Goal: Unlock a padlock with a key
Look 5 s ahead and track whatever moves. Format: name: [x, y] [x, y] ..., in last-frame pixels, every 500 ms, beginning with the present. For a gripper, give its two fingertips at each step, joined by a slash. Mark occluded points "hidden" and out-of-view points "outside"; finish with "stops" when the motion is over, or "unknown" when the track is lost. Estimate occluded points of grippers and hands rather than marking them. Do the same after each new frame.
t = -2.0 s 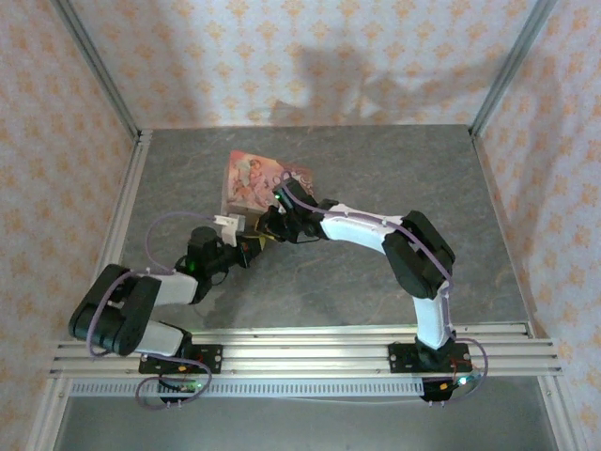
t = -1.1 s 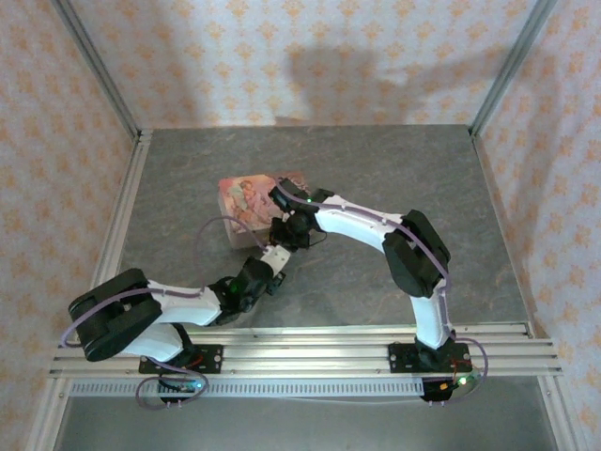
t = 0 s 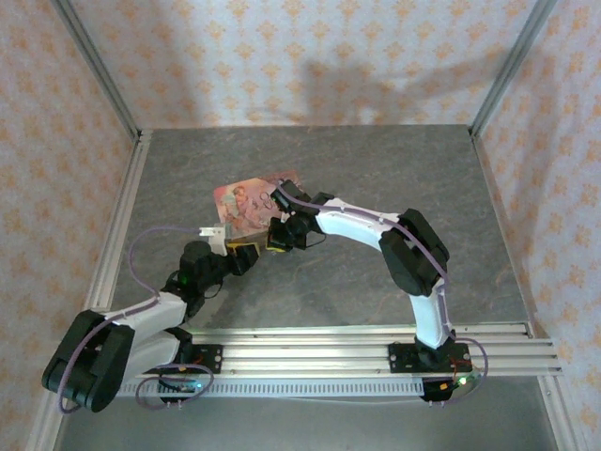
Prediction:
pink illustrated box: [259, 208] [261, 207] [265, 205] [266, 204] [266, 203] [272, 203] [283, 204] [290, 204] [293, 204] stops
small blue padlock: hidden hidden [267, 244] [267, 244] [267, 244] [270, 244] [279, 244] [285, 243] [293, 243] [293, 240] hidden
robot's left gripper: [246, 243]/[258, 244] [250, 250]/[260, 247] [247, 251]/[257, 247] [241, 253]/[253, 250] [238, 256]/[250, 253] [236, 249]/[249, 246] [236, 246]/[249, 243] [253, 240]/[268, 246] [274, 249]/[287, 267] [288, 237]/[298, 257] [289, 235]/[297, 255]
robot's right gripper: [267, 249]/[268, 250] [264, 246]/[265, 246] [260, 238]/[268, 240] [259, 236]/[265, 238] [264, 238]/[264, 238] [271, 240]/[271, 240] [282, 239]/[282, 239] [285, 238]/[285, 238] [292, 239]/[292, 239] [293, 235]/[293, 235] [291, 233]/[291, 233]

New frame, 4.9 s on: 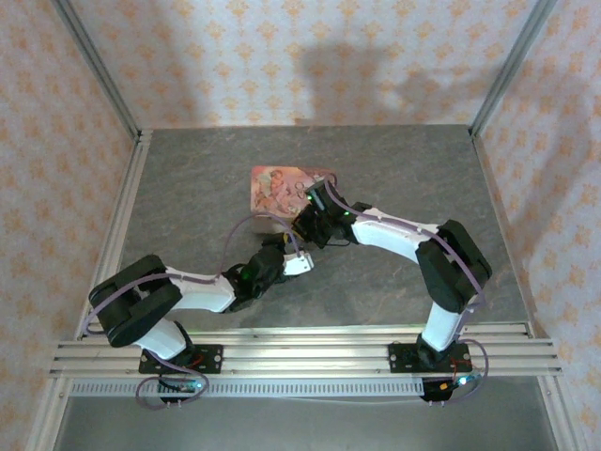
pink illustrated box: [293, 200] [294, 200] [292, 203] [290, 206] [291, 208] [292, 210] [292, 210] [291, 211] [288, 210] stops
robot's left gripper: [289, 236]/[297, 257] [293, 231]/[297, 240] [289, 234]/[289, 234] [290, 235]/[290, 235] [292, 236]/[292, 236] [290, 236]/[290, 236] [292, 237]/[293, 237] [300, 242]/[300, 242] [300, 244]/[300, 244] [303, 239]/[303, 239] [301, 238]/[301, 238]
robot's right gripper: [291, 233]/[291, 233] [291, 233]/[292, 233] [287, 234]/[287, 234] [287, 233]/[294, 238] [295, 229]/[305, 235] [299, 225]/[310, 232] [319, 220]/[331, 227] [318, 225]/[330, 231] [315, 223]/[326, 228] stops

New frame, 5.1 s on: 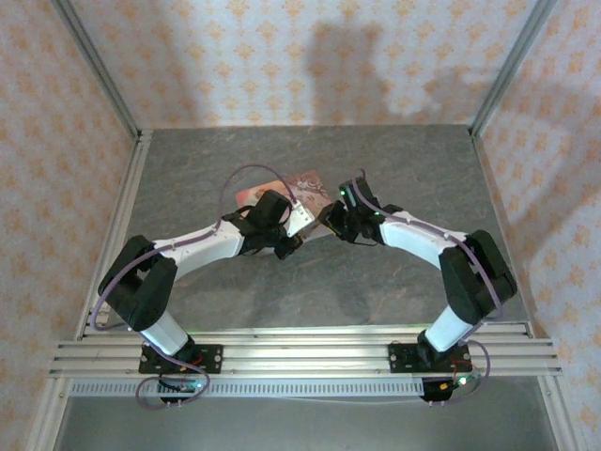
small blue padlock: hidden hidden hidden hidden hidden hidden hidden [314, 273] [326, 279] [335, 282] [338, 283]
small silver key: hidden hidden hidden hidden hidden hidden hidden [310, 284] [324, 291] [332, 292] [335, 292]
robot's left gripper: [301, 240]/[301, 240] [302, 241]/[302, 241] [302, 242]/[302, 242] [301, 243]/[301, 243] [299, 241]/[299, 241] [289, 231]/[295, 241] [279, 225]/[288, 235] [256, 219]/[271, 229] [244, 221]/[261, 230] [196, 206]/[233, 212] [167, 215]/[202, 209]
robot's right gripper: [316, 222]/[325, 227] [328, 233]/[337, 240] [304, 247]/[310, 253] [301, 243]/[305, 248] [298, 241]/[298, 241] [312, 248]/[312, 248] [316, 251]/[316, 251] [305, 269]/[305, 269] [319, 265]/[331, 268] [367, 211]/[403, 213] [420, 220]/[455, 229]

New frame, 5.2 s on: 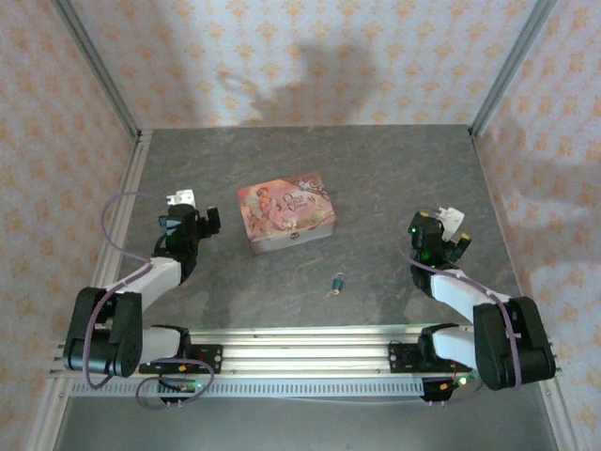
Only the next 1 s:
robot's right gripper: [423, 219]/[457, 229] [412, 212]/[445, 218] [412, 208]/[444, 214]

